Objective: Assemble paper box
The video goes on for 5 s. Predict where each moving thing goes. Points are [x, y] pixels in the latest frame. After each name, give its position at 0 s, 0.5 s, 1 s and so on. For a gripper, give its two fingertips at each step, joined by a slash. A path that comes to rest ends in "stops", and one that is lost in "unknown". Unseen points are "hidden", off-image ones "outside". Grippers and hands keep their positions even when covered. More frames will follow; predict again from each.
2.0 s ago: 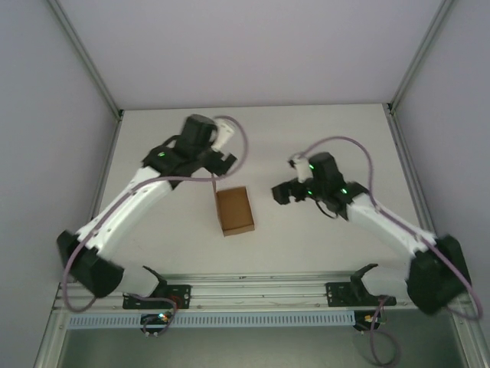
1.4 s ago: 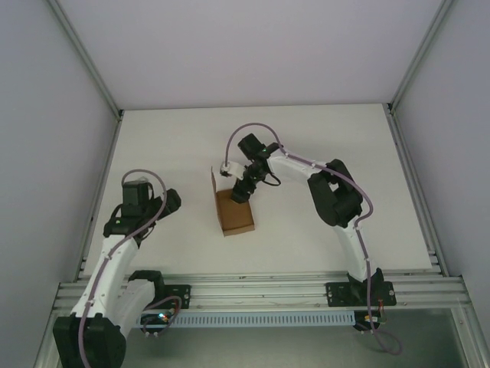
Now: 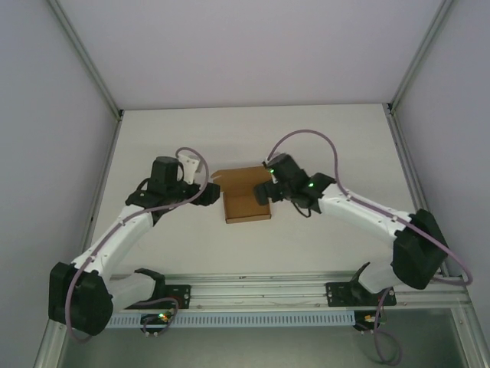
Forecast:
brown cardboard box: [245, 195] [245, 188] [244, 180] [244, 173] [246, 173] [246, 186] [244, 192] stops
robot's left gripper: [194, 179]/[217, 186] [215, 174]/[222, 180] [221, 175]/[221, 175] [224, 158]/[224, 158] [225, 160]/[225, 160] [224, 179]/[230, 179] [206, 179]/[232, 177] [200, 179]/[224, 170] [220, 189]/[231, 184] [222, 188]/[226, 185] [219, 189]/[222, 186]
robot's right gripper: [261, 188]/[286, 177] [262, 174]/[272, 156] [271, 170]/[271, 170] [268, 154]/[269, 154] [265, 162]/[265, 162] [267, 172]/[267, 172] [266, 179]/[266, 179] [265, 191]/[268, 190] [266, 205]/[278, 200] [263, 193]/[288, 188] [249, 177]/[267, 181]

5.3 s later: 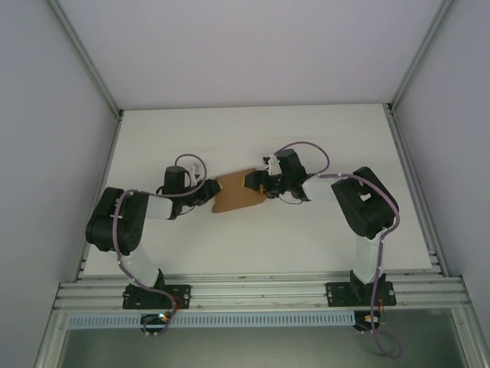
brown cardboard box: [239, 191] [245, 188] [262, 186] [264, 189] [263, 189] [260, 194] [253, 202] [251, 206] stops
robot's left gripper: [218, 189]/[222, 186] [216, 170]/[237, 173] [244, 178]/[258, 205] [243, 178]/[254, 204] [245, 185]/[250, 199] [240, 191]/[244, 202] [235, 199]/[237, 209] stops
robot's right gripper: [242, 183]/[252, 188] [250, 177]/[257, 182] [271, 177]/[277, 185] [272, 179]/[277, 190] [272, 178]/[278, 191] [288, 164]/[304, 182] [282, 181]/[303, 172] [270, 189]/[280, 180] [272, 189]/[274, 187] stops

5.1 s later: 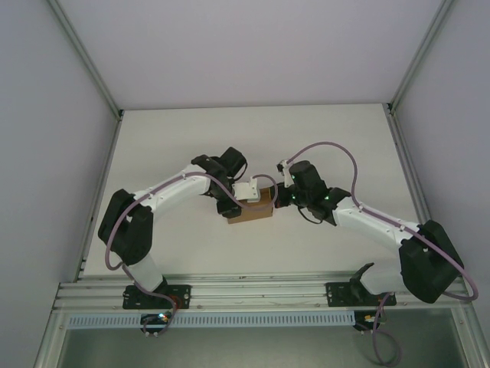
robot's left gripper: [236, 201]/[238, 212] [237, 200]/[239, 211] [236, 200]/[239, 210] [240, 183]/[247, 210] [219, 171]/[240, 193] [205, 189]/[221, 197] [210, 191]/[223, 197] [219, 195]/[219, 195] [219, 194]/[219, 194] [219, 195]/[219, 195] [220, 200]/[220, 200]

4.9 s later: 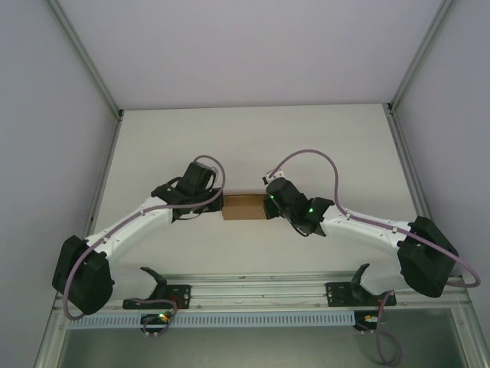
brown cardboard box: [245, 206] [245, 207] [245, 207] [246, 208] [247, 207] [248, 206] [248, 207] [249, 209] hidden hidden [256, 201]
robot's left gripper: [220, 199]/[220, 199] [220, 200]/[220, 200] [221, 200]/[221, 200] [212, 201]/[228, 203] [208, 197]/[224, 194] [222, 201]/[227, 200] [223, 202]/[228, 200] [206, 183]/[229, 181] [171, 200]/[196, 193] [168, 204]/[194, 196] [166, 203]/[192, 195]
robot's right gripper: [270, 195]/[270, 195] [262, 201]/[275, 195] [259, 183]/[276, 178] [260, 192]/[275, 189] [260, 192]/[274, 190] [264, 195]/[269, 194] [267, 190]/[268, 190] [250, 184]/[272, 171] [246, 212]/[247, 187] [251, 209]/[249, 196] [258, 208]/[257, 185]

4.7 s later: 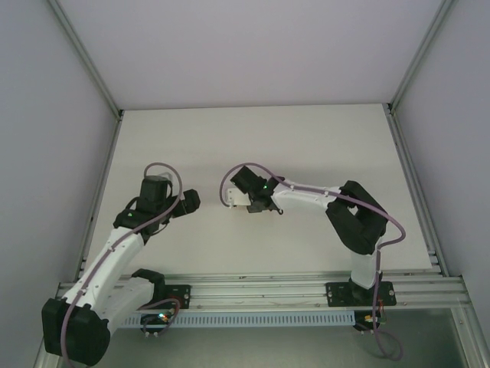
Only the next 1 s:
robot's left gripper: [167, 204]/[193, 195] [165, 203]/[191, 194] [136, 188]/[163, 179]
robot's right gripper: [255, 198]/[254, 186] [257, 213]/[257, 185] [286, 189]/[305, 167]

